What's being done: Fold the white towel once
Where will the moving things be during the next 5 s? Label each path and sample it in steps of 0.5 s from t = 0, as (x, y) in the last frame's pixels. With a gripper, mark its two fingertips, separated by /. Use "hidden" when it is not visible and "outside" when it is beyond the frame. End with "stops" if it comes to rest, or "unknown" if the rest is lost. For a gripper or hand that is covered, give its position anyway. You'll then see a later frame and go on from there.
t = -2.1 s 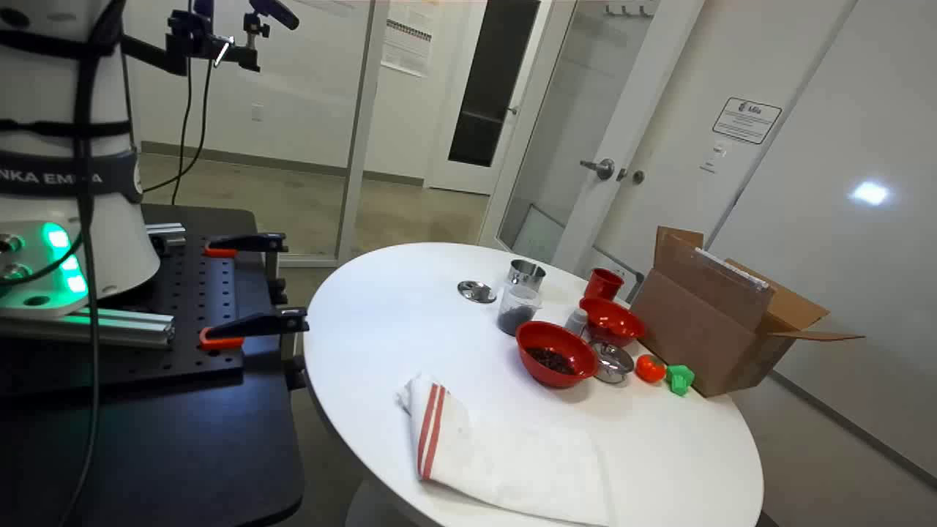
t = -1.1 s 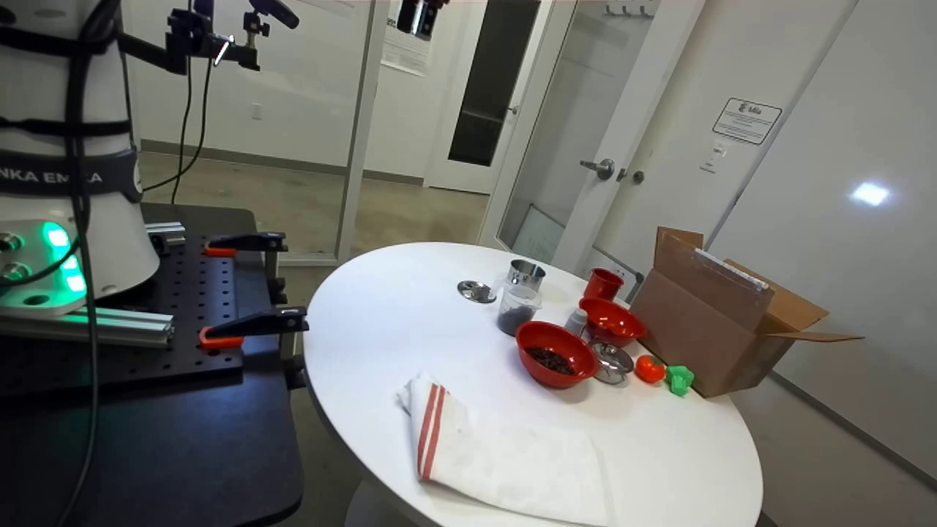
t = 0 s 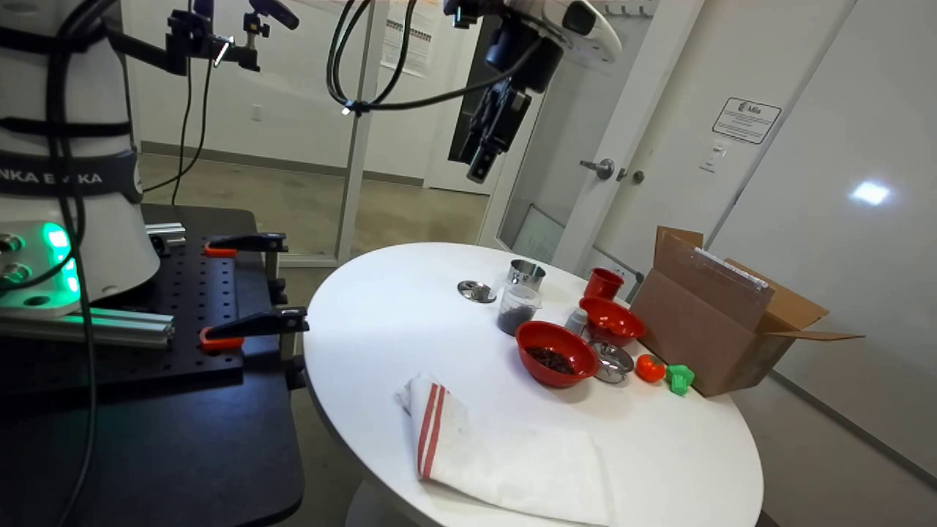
gripper: (476, 184)/(468, 166) (504, 219)/(496, 199) (563, 295)/(547, 268) (553, 365)/(544, 328) (557, 376)/(549, 338) (597, 416)/(593, 378) (599, 459)/(597, 416) (598, 485)/(595, 441) (593, 490)/(592, 446) (583, 488)/(584, 453) (585, 474)/(585, 466)

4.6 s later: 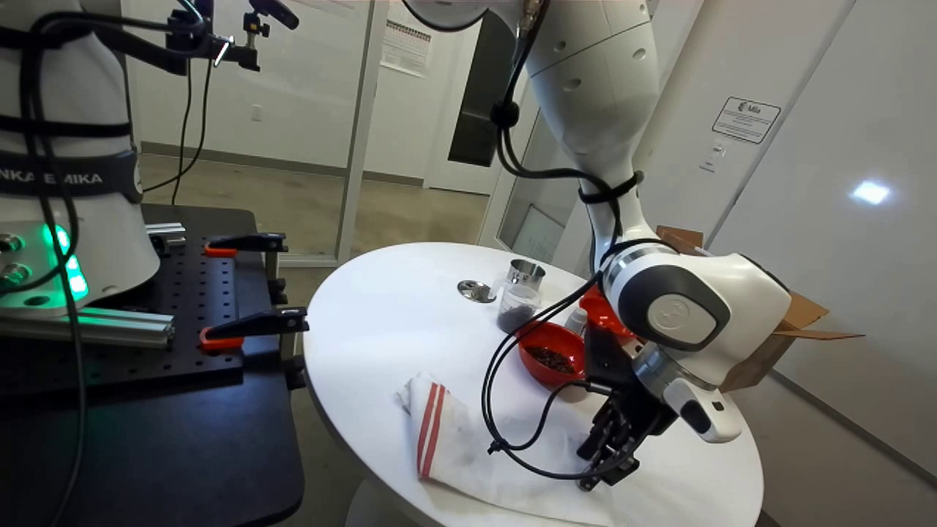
white towel with red stripes: (507, 457) (514, 457) (522, 458) (568, 447) (567, 439) (551, 432) (528, 428) (523, 435) stops
gripper: (582, 486)/(583, 457) (585, 472)/(585, 469) (596, 466)/(596, 466) (648, 425)/(648, 424) (652, 390)/(652, 389) (571, 365)/(571, 364) (514, 384)/(514, 383) (489, 408)/(486, 387) (540, 401)/(535, 376) (549, 382)/(548, 381) (530, 399)/(530, 398)

